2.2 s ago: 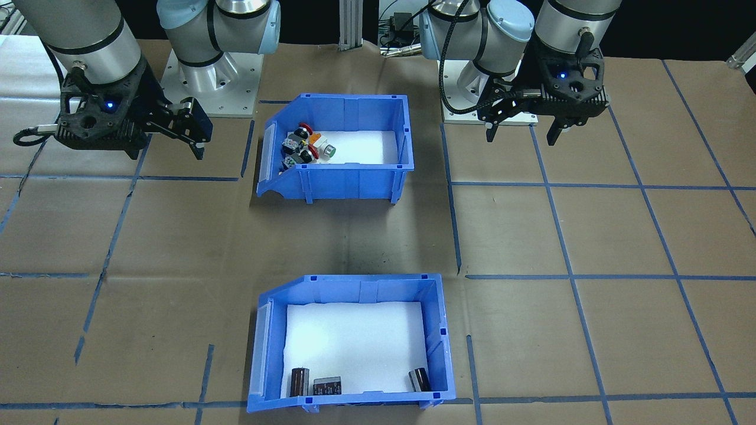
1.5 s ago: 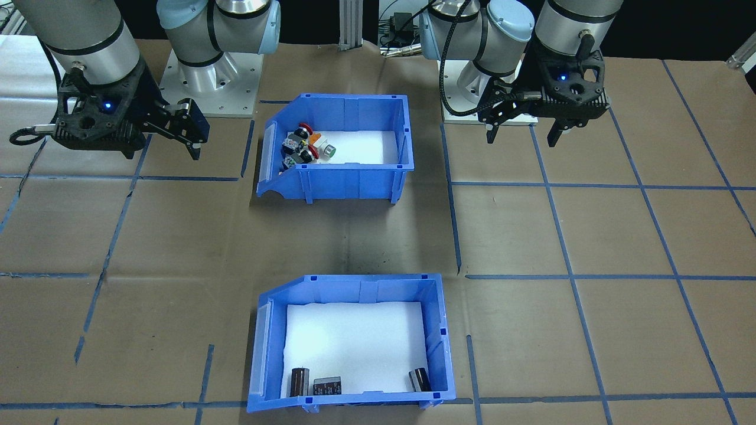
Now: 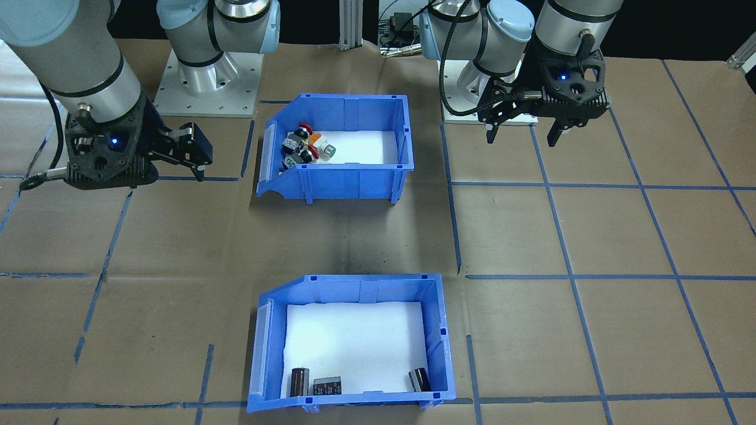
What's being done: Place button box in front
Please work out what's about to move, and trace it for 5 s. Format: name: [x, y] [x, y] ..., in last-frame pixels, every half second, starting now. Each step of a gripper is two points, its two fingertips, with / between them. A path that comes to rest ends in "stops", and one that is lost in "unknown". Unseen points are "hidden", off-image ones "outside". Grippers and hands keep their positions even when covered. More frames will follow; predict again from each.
blue bin with black capacitors: [352, 342] [352, 342] [352, 342] [352, 342] [352, 342] [352, 342] [352, 342] [352, 342] [335, 348] [298, 360] [256, 359]
left gripper: [200, 181]/[134, 188] [244, 239]/[223, 230] [288, 297]/[312, 271] [312, 326]/[358, 292] [316, 325]/[358, 291] [326, 315]/[363, 284] [340, 313]/[367, 282] [356, 314]/[370, 283] [347, 319]/[354, 292] [310, 328]/[315, 311] [264, 323]/[268, 315]
right gripper: [490, 143]/[550, 146] [490, 143]/[550, 146] [489, 143]/[550, 146] [484, 142]/[545, 146] [474, 140]/[533, 144] [444, 133]/[496, 131] [415, 124]/[454, 115] [388, 115]/[412, 98] [368, 113]/[382, 94] [358, 120]/[364, 102] [354, 128]/[355, 112]

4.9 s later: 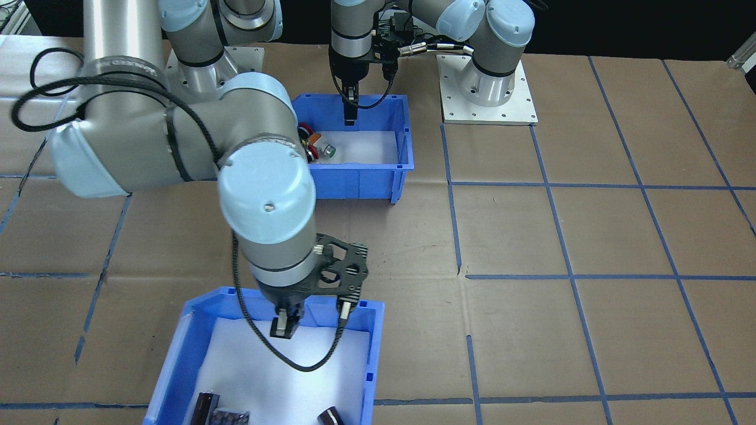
blue bin with colorful push buttons: [338, 148] [357, 165] [376, 183] [391, 205] [391, 242] [364, 277] [337, 313] [328, 328] stops
blue bin with black capacitors: [270, 369] [207, 326] [144, 283] [95, 248] [97, 244] [97, 244] [98, 243] [99, 243] [104, 237] [129, 208] [158, 185]
left gripper: [281, 334]/[285, 326] [208, 286]/[211, 279] [136, 238]/[138, 232] [79, 199]/[81, 194] [83, 196]/[85, 191] [83, 195]/[86, 191] [84, 195]/[86, 190] [84, 194]/[87, 190] [91, 189]/[94, 184] [126, 164]/[128, 159] [162, 143]/[163, 138]
right gripper: [350, 125]/[351, 109] [367, 137]/[367, 124] [383, 148]/[384, 139] [397, 164]/[398, 158] [397, 198]/[399, 192] [377, 235]/[378, 228] [356, 271]/[358, 265] [348, 288]/[352, 275] [358, 277]/[367, 257] [400, 212]/[431, 189] [438, 158]/[486, 136]

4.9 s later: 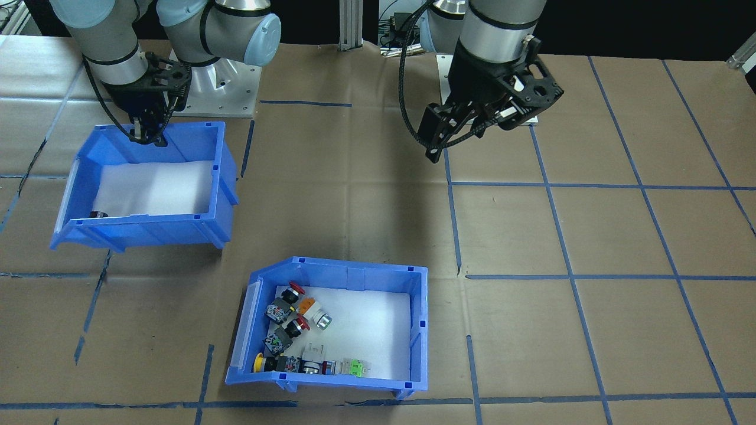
blue bin with black capacitors: [149, 187] [187, 179] [224, 171] [258, 166] [279, 169] [299, 173] [317, 176] stops
left gripper: [152, 144]/[154, 139] [194, 138]/[195, 133] [236, 131]/[237, 127] [273, 127]/[273, 123] [291, 132]/[291, 128] [309, 137]/[309, 133] [321, 142]/[322, 136] [295, 141]/[302, 128] [269, 141]/[283, 120] [241, 148]/[239, 129] [213, 161]/[180, 147]
right gripper: [432, 162]/[480, 137] [456, 145]/[509, 133] [479, 129]/[538, 128] [499, 116]/[562, 125] [505, 118]/[568, 127] [512, 120]/[574, 128] [517, 122]/[579, 129] stops

